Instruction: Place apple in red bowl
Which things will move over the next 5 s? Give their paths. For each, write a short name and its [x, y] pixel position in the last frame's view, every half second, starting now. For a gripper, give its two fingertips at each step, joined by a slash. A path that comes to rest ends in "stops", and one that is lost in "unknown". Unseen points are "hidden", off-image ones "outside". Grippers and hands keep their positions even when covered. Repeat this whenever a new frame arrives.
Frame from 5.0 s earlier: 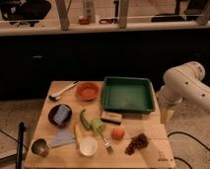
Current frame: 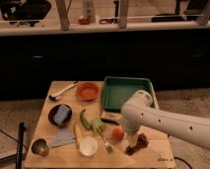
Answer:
robot's right gripper: [132, 146]/[119, 123] [130, 145]/[116, 123] [129, 144]/[115, 123] [129, 144]/[114, 124] [130, 144]/[114, 124] [130, 144]/[114, 125] [131, 143]/[114, 126] [132, 143]/[114, 127] [132, 143]/[114, 127] [132, 143]/[114, 128] [130, 143]/[112, 127]

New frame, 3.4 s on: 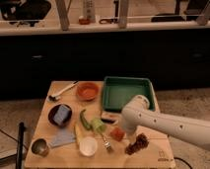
red apple: [118, 133] [118, 133] [118, 133] [118, 133] [117, 134] [117, 133] [117, 132] [116, 127] [115, 122] [113, 117] [112, 112]
robot's right gripper: [132, 143]/[114, 127] [132, 143]/[114, 127] [133, 143]/[114, 128] [131, 143]/[112, 127] [127, 141]/[112, 128] [120, 136]/[116, 132] [118, 131]/[117, 130] [118, 125]/[117, 124] [118, 119]/[117, 118] [115, 113]/[114, 112] [114, 109]/[112, 108]

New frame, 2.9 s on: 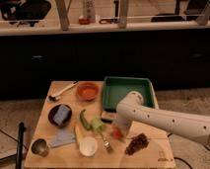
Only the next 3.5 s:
red apple: [117, 132] [116, 128] [115, 123] [114, 118] [112, 113] [111, 109] [110, 104] [108, 99]
robot's right gripper: [118, 132]/[117, 131] [118, 127]/[117, 126] [119, 120]/[117, 119] [116, 114]/[115, 113] [114, 110]/[113, 109] [112, 107]/[111, 106] [109, 102]/[108, 101] [106, 98]/[105, 97]

